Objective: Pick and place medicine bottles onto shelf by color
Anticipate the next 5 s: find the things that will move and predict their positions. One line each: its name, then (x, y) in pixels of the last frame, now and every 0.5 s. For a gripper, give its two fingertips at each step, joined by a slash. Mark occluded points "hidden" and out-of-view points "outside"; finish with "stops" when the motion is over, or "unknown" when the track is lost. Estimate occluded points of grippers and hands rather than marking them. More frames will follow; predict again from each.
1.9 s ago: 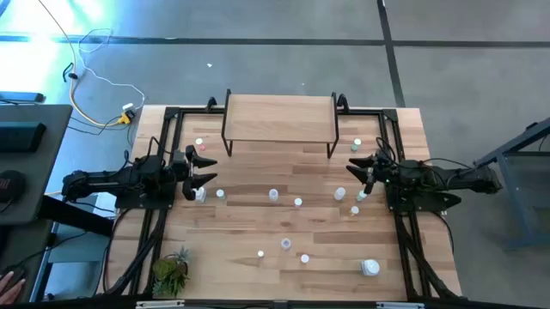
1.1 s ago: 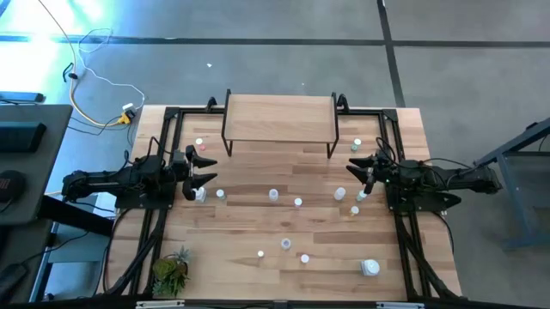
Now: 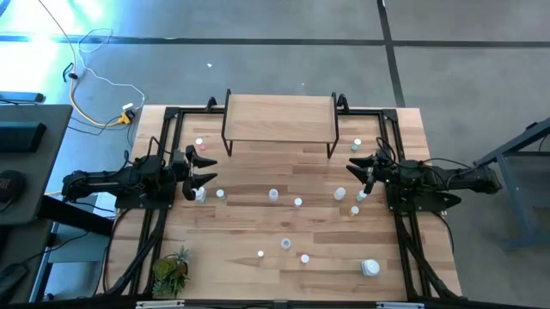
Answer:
robot's left gripper: (218, 164)/(218, 175) (218, 163)/(218, 175) (217, 162)/(217, 170) (211, 150)/(209, 156) (213, 155)/(214, 165) (221, 168)/(223, 181) (221, 183)/(221, 195) (221, 183)/(222, 196) (220, 184)/(220, 197) (218, 178)/(220, 190) (221, 176)/(223, 188)

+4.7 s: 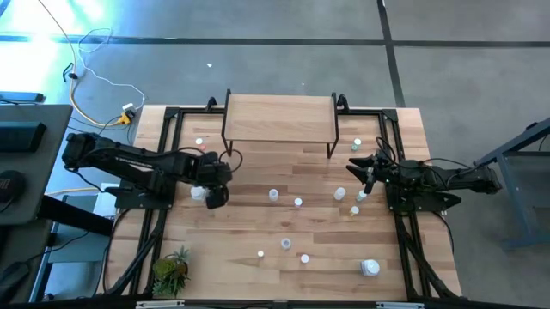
green bottle with white cap: hidden hidden (212, 183) hidden hidden hidden hidden hidden (186, 201) (187, 203) (189, 206)
large white bottle: (198, 194) (198, 194) (198, 194) (198, 194) (198, 194) (198, 193) (202, 187) (210, 174) (218, 161) (219, 156) (217, 154)
robot's left gripper: (225, 177)/(227, 189) (209, 178)/(213, 190) (189, 187)/(200, 193) (190, 189)/(202, 193) (189, 188)/(202, 192) (188, 190)/(201, 195) (190, 191)/(198, 194) (194, 181)/(202, 186) (203, 158)/(207, 160) (203, 158)/(207, 160) (203, 166)/(206, 169)

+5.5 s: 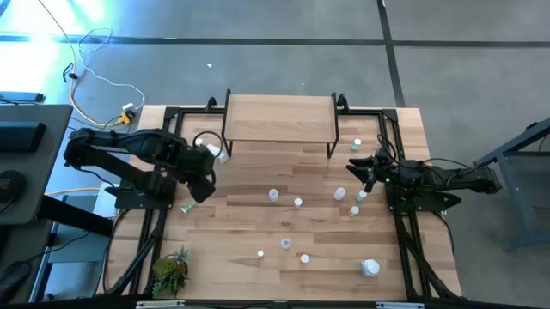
robot's left gripper: (200, 181)/(202, 185) (187, 190)/(195, 198) (184, 202)/(192, 208) (183, 204)/(190, 210) (181, 206)/(188, 212) (182, 205)/(189, 211) (183, 208)/(187, 213) (191, 209)/(194, 213) (218, 186)/(219, 191) (236, 166)/(236, 171) (246, 149)/(245, 153)
robot's right gripper: (346, 165)/(348, 160) (346, 165)/(348, 160) (346, 165)/(348, 160) (346, 165)/(348, 160) (346, 165)/(348, 160) (346, 165)/(348, 160) (345, 168)/(346, 164) (345, 171)/(345, 167) (353, 167)/(349, 163) (354, 162)/(352, 157) (334, 166)/(334, 161)

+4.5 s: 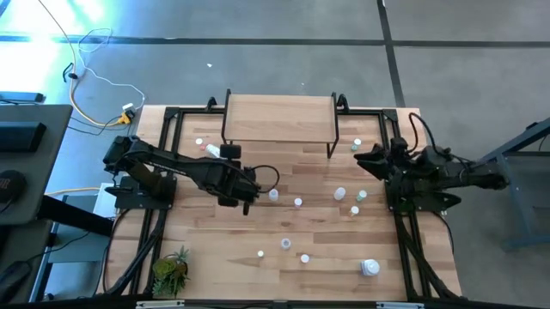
green bottle with white cap: hidden hidden (266, 154) (275, 153) (281, 152) (285, 153) (285, 154) (284, 153) (284, 153) (285, 153) (288, 146)
robot's left gripper: (236, 166)/(236, 171) (246, 149)/(245, 153) (262, 139)/(260, 142) (278, 141)/(276, 144) (284, 141)/(282, 143) (286, 141)/(284, 143) (287, 140)/(284, 143) (288, 141)/(286, 144) (288, 141)/(286, 144) (289, 141)/(286, 144) (285, 136)/(282, 143)
robot's right gripper: (354, 162)/(352, 157) (334, 166)/(334, 161) (317, 170)/(318, 166) (313, 162)/(313, 158) (306, 152)/(305, 149) (294, 153)/(291, 151) (287, 154)/(286, 155) (286, 155)/(285, 156) (286, 155)/(286, 156) (286, 156)/(286, 156) (286, 149)/(286, 149)

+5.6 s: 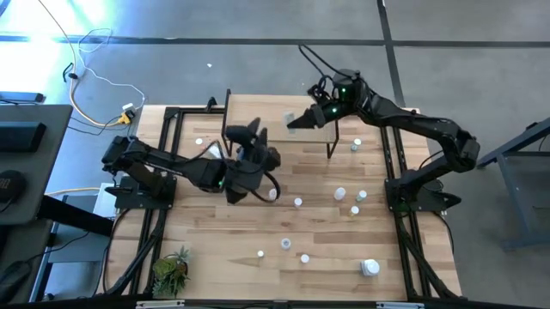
green bottle with white cap: (290, 123) (293, 95) (293, 76) (275, 87) (262, 101) (261, 104) (264, 104) (265, 105) (264, 106) (264, 106) hidden
robot's left gripper: (258, 117)/(265, 126) (258, 110)/(268, 121) (254, 120)/(262, 131) (255, 137)/(260, 147) (246, 136)/(249, 147) (242, 128)/(246, 139) (241, 125)/(245, 136) stops
robot's right gripper: (288, 125)/(288, 124) (289, 98)/(290, 96) (286, 78)/(289, 74) (268, 89)/(272, 87) (257, 104)/(261, 101) (257, 106)/(260, 103) (260, 105)/(264, 102) (262, 107)/(266, 104) (261, 108)/(266, 104) (258, 102)/(264, 98) (256, 99)/(262, 94)

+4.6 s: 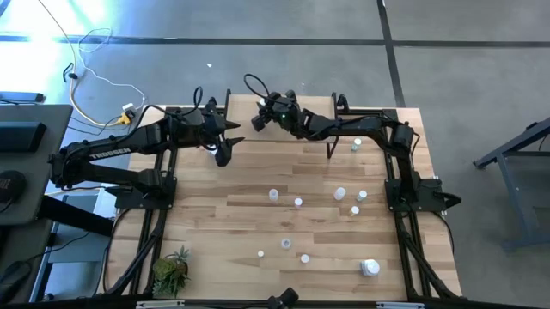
robot's left gripper: (240, 126)/(244, 138) (233, 126)/(237, 137) (227, 127)/(232, 138) stops
robot's right gripper: (257, 102)/(263, 97) (255, 97)/(261, 93) (257, 94)/(264, 89) (270, 119)/(276, 112) (296, 132)/(302, 125) (301, 141)/(306, 135) (335, 154)/(341, 149) (350, 165)/(356, 160) (346, 186)/(351, 181) (338, 190)/(345, 182) (339, 194)/(346, 185)

